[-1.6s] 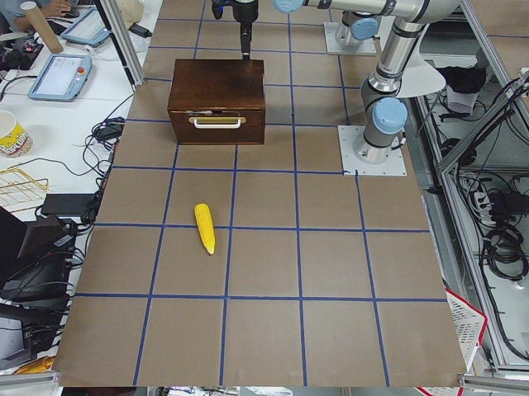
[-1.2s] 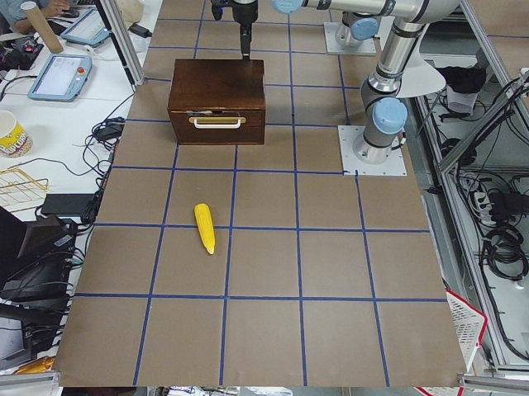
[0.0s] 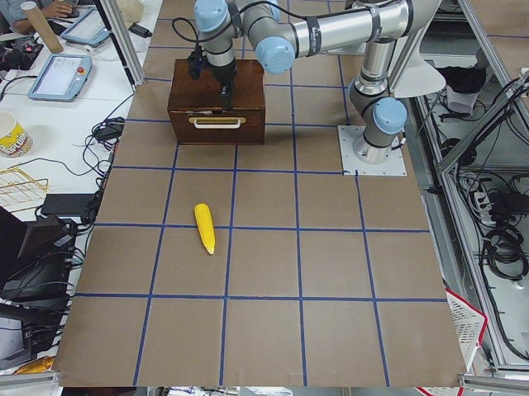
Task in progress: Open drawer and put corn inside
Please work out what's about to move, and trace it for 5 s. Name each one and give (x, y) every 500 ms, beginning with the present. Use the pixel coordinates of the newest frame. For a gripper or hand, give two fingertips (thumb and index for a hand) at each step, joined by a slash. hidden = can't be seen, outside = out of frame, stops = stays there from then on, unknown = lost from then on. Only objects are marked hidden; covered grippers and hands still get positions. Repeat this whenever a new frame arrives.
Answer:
human hand: (66, 15)/(74, 11) (67, 16)/(75, 12) (67, 17)/(76, 13) (68, 18)/(77, 14) (67, 18)/(77, 13) (60, 15)/(68, 10) (52, 12)/(59, 7) (50, 12)/(57, 7) (50, 13)/(57, 8) (50, 13)/(57, 9) outside
robot's left gripper: (230, 110)/(232, 89) (221, 133)/(223, 111) (219, 143)/(219, 120) (220, 146)/(219, 124) (220, 144)/(218, 122) (220, 147)/(219, 124) (222, 149)/(221, 127) (221, 150)/(221, 128) (219, 153)/(219, 131) (218, 159)/(218, 137) (218, 167)/(217, 144)

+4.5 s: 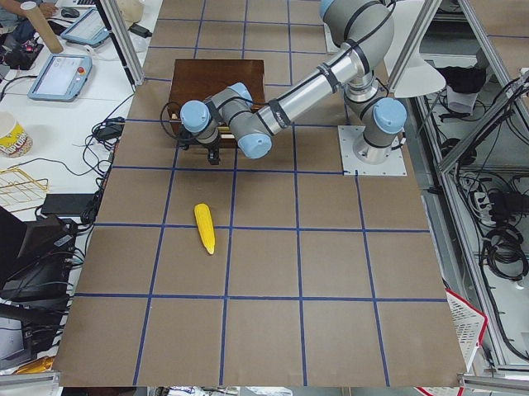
robot's left gripper: (218, 159)/(218, 137) (218, 167)/(217, 144) (219, 171)/(217, 148) (219, 174)/(216, 151) (218, 172)/(216, 148) (213, 184)/(218, 161) (208, 196)/(220, 176) (205, 216)/(222, 198) (201, 222)/(223, 210) (194, 222)/(219, 214) (188, 223)/(212, 218)

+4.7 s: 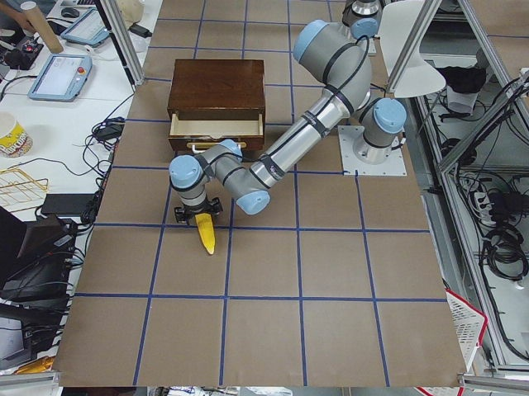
yellow corn cob: (205, 228) (204, 228) (204, 229) (203, 229) (203, 222) (201, 193) (200, 164) (199, 137) (205, 120) (212, 119) (216, 124)
robot's left gripper: (190, 222)/(214, 216) (189, 223)/(213, 218) (191, 224)/(215, 218) (198, 224)/(209, 221) (197, 221)/(205, 219) (192, 200)/(200, 199) (183, 160)/(190, 158) (190, 136)/(194, 131) (198, 124)/(199, 119) (207, 124)/(207, 119) (210, 130)/(211, 124)

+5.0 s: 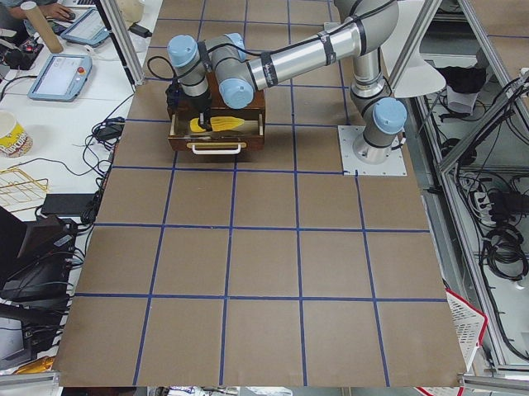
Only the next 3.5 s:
robot's left gripper: (210, 130)/(211, 124) (208, 130)/(210, 113) (212, 110)/(214, 91) (224, 73)/(226, 55) (237, 61)/(241, 45) stops

